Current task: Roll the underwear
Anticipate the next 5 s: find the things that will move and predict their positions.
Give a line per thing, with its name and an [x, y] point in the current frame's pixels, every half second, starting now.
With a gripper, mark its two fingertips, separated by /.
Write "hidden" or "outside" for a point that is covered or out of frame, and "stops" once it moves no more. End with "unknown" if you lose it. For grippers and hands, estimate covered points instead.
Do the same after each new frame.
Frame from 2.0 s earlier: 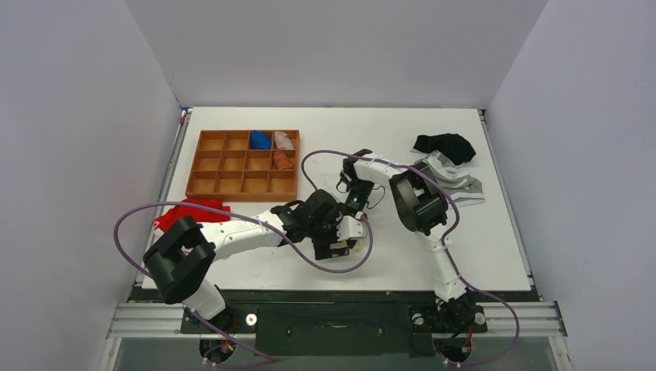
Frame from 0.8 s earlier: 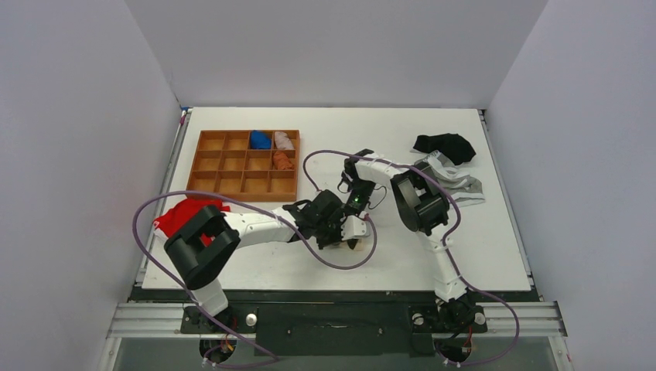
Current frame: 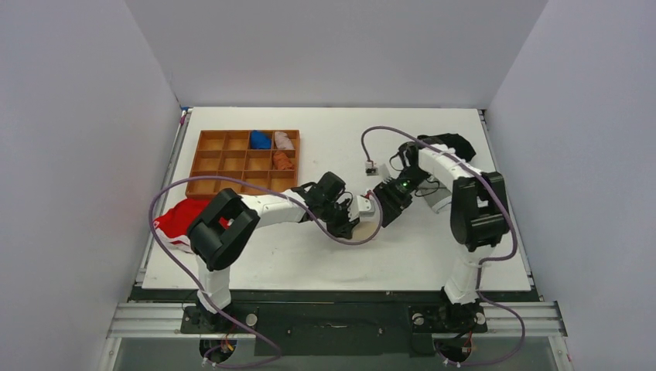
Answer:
robot's left gripper: [350, 233]/[351, 237] [354, 231]/[355, 234] [355, 231]/[356, 233] [355, 231]/[356, 233] [355, 231]/[356, 233] [355, 231]/[356, 233] [355, 231]/[356, 233] [347, 224]/[351, 230] [343, 221]/[349, 228] stops
robot's right gripper: [382, 226]/[388, 219] [394, 229]/[403, 216] [383, 239]/[391, 218] [376, 241]/[380, 219] [373, 236]/[375, 215] [368, 230]/[368, 221] [368, 229]/[369, 222] [364, 230]/[364, 224] stops

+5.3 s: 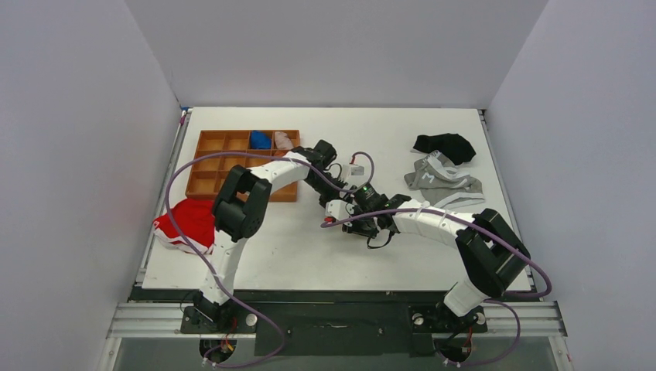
robot's left gripper: [340, 217]/[350, 224] [338, 214]/[349, 218] [325, 195]/[337, 200] [300, 199]/[313, 204] [286, 204]/[299, 214] [293, 206]/[303, 227] [329, 214]/[333, 241] [340, 209]/[344, 236] [344, 211]/[348, 238] [347, 209]/[351, 234] [352, 212]/[355, 235]

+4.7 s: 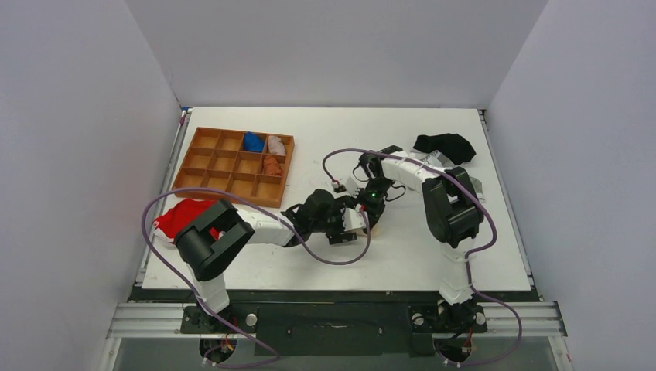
beige underwear: [361, 229] [367, 232] [369, 234] [371, 235] stops
robot's left gripper: [349, 211]/[352, 233] [355, 214]/[359, 237] [359, 216]/[362, 240] [364, 220]/[366, 243] stops

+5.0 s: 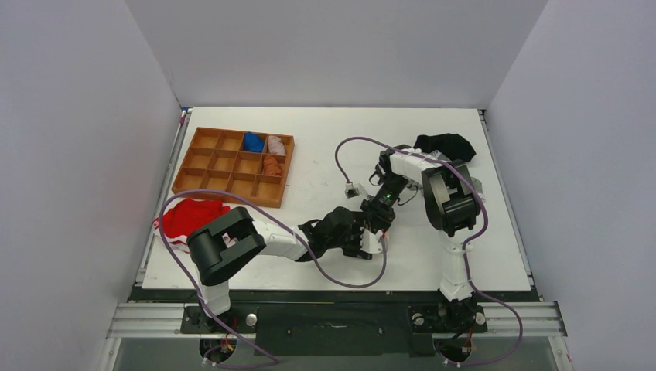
beige underwear: [374, 238] [376, 239] [377, 241] [373, 242] hidden hidden [281, 179] [242, 160] [232, 165] [238, 173] [255, 179]
orange compartment tray: [234, 167] [234, 167] [234, 167] [234, 167] [234, 167] [234, 167] [234, 167] [234, 167] [234, 167] [235, 167] [252, 171]
red underwear with white trim: [194, 224] [194, 224] [194, 224] [194, 224] [194, 224] [196, 226] [201, 227] [208, 229] [208, 229] [209, 229] [212, 235]
robot's left gripper: [365, 219]/[365, 243] [367, 220]/[366, 242] [368, 231]/[368, 235] [361, 230]/[360, 236] [350, 229]/[349, 235] [320, 211]/[321, 218] [263, 179]/[266, 185] [225, 164]/[230, 169] [216, 170]/[221, 175] [221, 177]/[226, 183] [242, 182]/[245, 188]
robot's right gripper: [374, 241]/[374, 239] [376, 241]/[375, 238] [377, 242]/[377, 239] [371, 242]/[373, 236] [380, 227]/[384, 218] [373, 193]/[384, 182] [330, 171]/[342, 160] [289, 174]/[301, 164] [276, 183]/[289, 177] [278, 185]/[287, 182] [301, 180]/[306, 179]

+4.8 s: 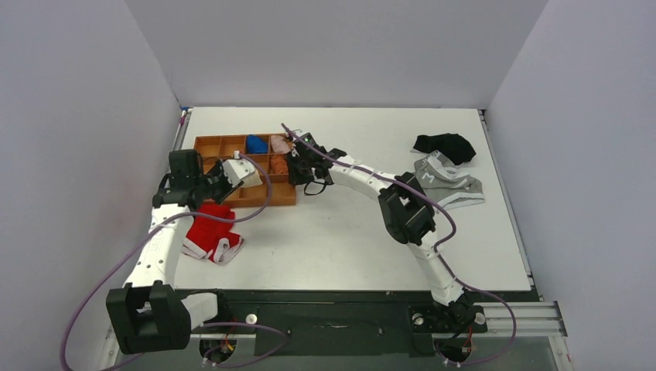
beige underwear: [249, 178] [268, 180] [289, 176] [308, 177] [325, 178] [321, 181] [320, 181] hidden hidden hidden hidden
orange compartment tray: [245, 170] [266, 174] [284, 181] [293, 186] [300, 190] stops
red underwear with white trim: [211, 233] [213, 240] [212, 247] [212, 246] [212, 245] [212, 245] [210, 244] stops
robot's left gripper: [235, 179]/[238, 185] [254, 180]/[257, 186] [278, 170]/[279, 177] [306, 171]/[306, 178] [316, 170]/[316, 176] [310, 172]/[309, 178] [311, 174]/[310, 180] [314, 177]/[311, 182] [314, 179]/[311, 184] stops
robot's right gripper: [291, 181]/[296, 180] [318, 179]/[321, 178] [337, 183]/[341, 182] [352, 186]/[355, 185] stops

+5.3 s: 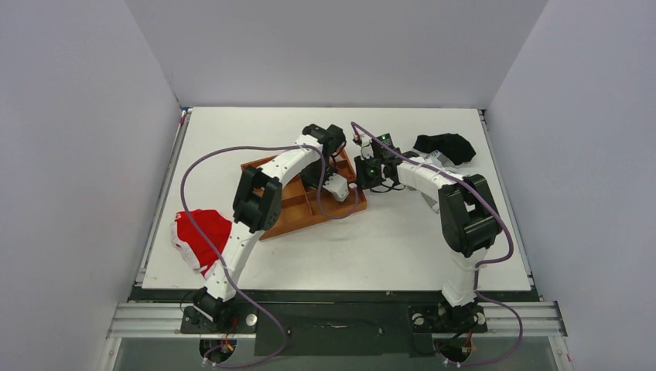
robot's left gripper: [309, 181]/[305, 185] [307, 181]/[304, 185] [309, 180]/[303, 186] [313, 177]/[303, 187] [316, 176]/[305, 189] [317, 175]/[307, 190] [315, 175]/[304, 190] [312, 172]/[302, 188] [304, 165]/[295, 181] [307, 165]/[301, 177] [305, 174]/[302, 181]

